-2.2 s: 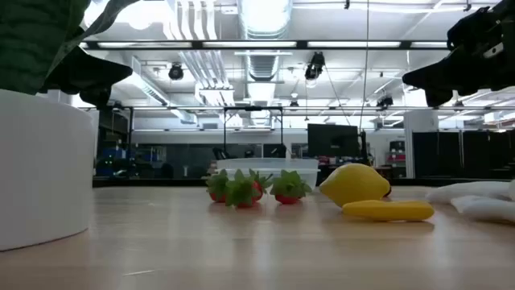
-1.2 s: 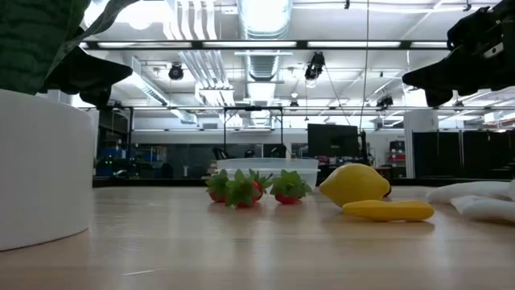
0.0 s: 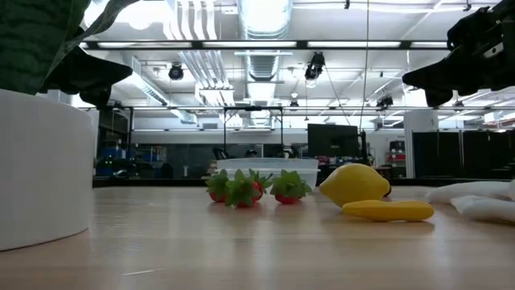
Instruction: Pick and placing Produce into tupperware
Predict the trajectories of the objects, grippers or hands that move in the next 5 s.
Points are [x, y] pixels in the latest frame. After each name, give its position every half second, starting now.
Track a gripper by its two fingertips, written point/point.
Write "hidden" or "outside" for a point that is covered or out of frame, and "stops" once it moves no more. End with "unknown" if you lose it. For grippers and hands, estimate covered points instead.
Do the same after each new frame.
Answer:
robot's left gripper: [130, 81]/[130, 81] [130, 81]/[130, 81] [130, 81]/[130, 81] [131, 73]/[131, 73] [145, 43]/[144, 41] [169, 33]/[167, 28] [175, 45]/[174, 42] [174, 42]/[173, 39] [176, 47]/[175, 44] [178, 51]/[177, 48] [179, 54]/[178, 51]
robot's right gripper: [403, 80]/[403, 80] [403, 80]/[403, 80] [403, 80]/[403, 80] [401, 52]/[401, 52] [391, 10]/[388, 15] [369, 38]/[364, 43] [367, 76]/[363, 78] [362, 106]/[359, 107] [360, 150]/[358, 149] [358, 172]/[356, 170] [356, 179]/[355, 178]

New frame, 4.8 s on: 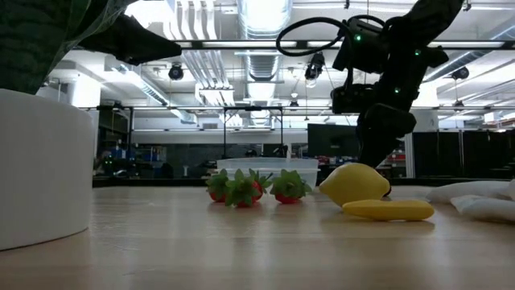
dark cherry: hidden hidden hidden hidden hidden [289, 135] [273, 155] [264, 173] [269, 179] hidden hidden
robot's right gripper: [358, 179]/[357, 178] [360, 186]/[359, 185] [362, 192]/[360, 190] [356, 188]/[356, 188] [336, 150]/[336, 150] [301, 118]/[301, 118] [278, 146]/[278, 146] [267, 164]/[267, 164] [271, 162]/[271, 162] [271, 163]/[271, 163] [275, 159]/[275, 158]

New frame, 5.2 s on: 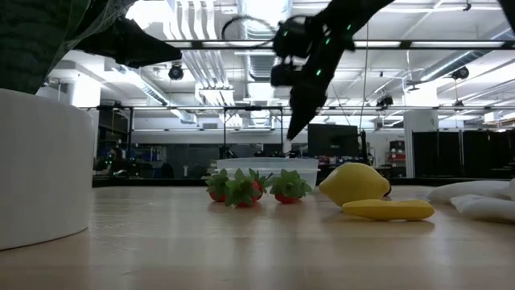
robot's right gripper: [290, 136]/[290, 136] [349, 67]/[347, 71] [377, 109]/[370, 112] [389, 154]/[383, 155] [392, 183]/[386, 182] [387, 186]/[382, 184] [382, 184]/[377, 182] [383, 184]/[377, 183] [387, 187]/[381, 186] stops

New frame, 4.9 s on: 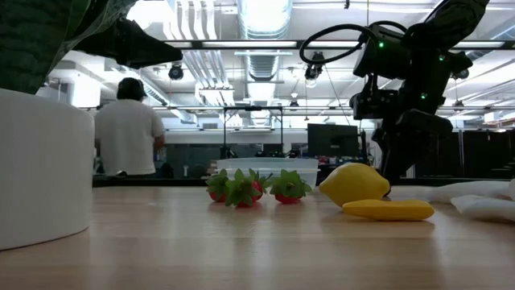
dark cherry: [383, 189] [380, 189] hidden hidden hidden hidden hidden hidden hidden hidden [322, 130]
robot's right gripper: [384, 187]/[382, 186] [384, 187]/[383, 186] [381, 184]/[381, 184] [380, 183]/[379, 183] [376, 173]/[376, 173] [368, 168]/[365, 167] [372, 189]/[367, 185] [370, 196]/[365, 192] [370, 195]/[368, 193] [362, 185]/[360, 184] [317, 135]/[316, 135]

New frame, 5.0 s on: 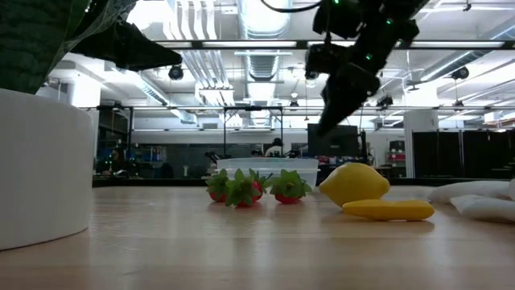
dark cherry: [322, 130] [279, 141] [275, 155] [272, 163] hidden hidden hidden hidden hidden hidden hidden
robot's right gripper: [317, 135]/[316, 135] [279, 145]/[279, 145] [270, 168]/[270, 167] [267, 166]/[267, 165] [267, 166]/[267, 165] [276, 133]/[276, 134] [320, 2]/[315, 12] outside/[357, 9] outside/[361, 12] [370, 92]/[357, 100] [355, 126]/[350, 128]

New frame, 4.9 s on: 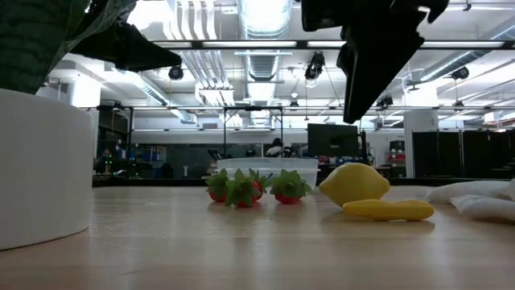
yellow lemon: [355, 186] [355, 186] [351, 186] [348, 185] [345, 186] [341, 185] [346, 185] [352, 185] [356, 184] [363, 184] [363, 184]
robot's left gripper: [179, 63]/[178, 61] [179, 62]/[178, 60] [179, 62]/[178, 60] [179, 62]/[178, 60] [181, 46]/[179, 43] stops
robot's right gripper: [354, 119]/[348, 122] [350, 135]/[350, 137] [361, 180]/[359, 175] [359, 177]/[357, 173] [343, 158]/[345, 158] [336, 162]/[340, 161] [336, 171]/[341, 169] [343, 181]/[347, 177] [349, 186]/[352, 181] [362, 195]/[363, 189] [359, 192]/[361, 187]

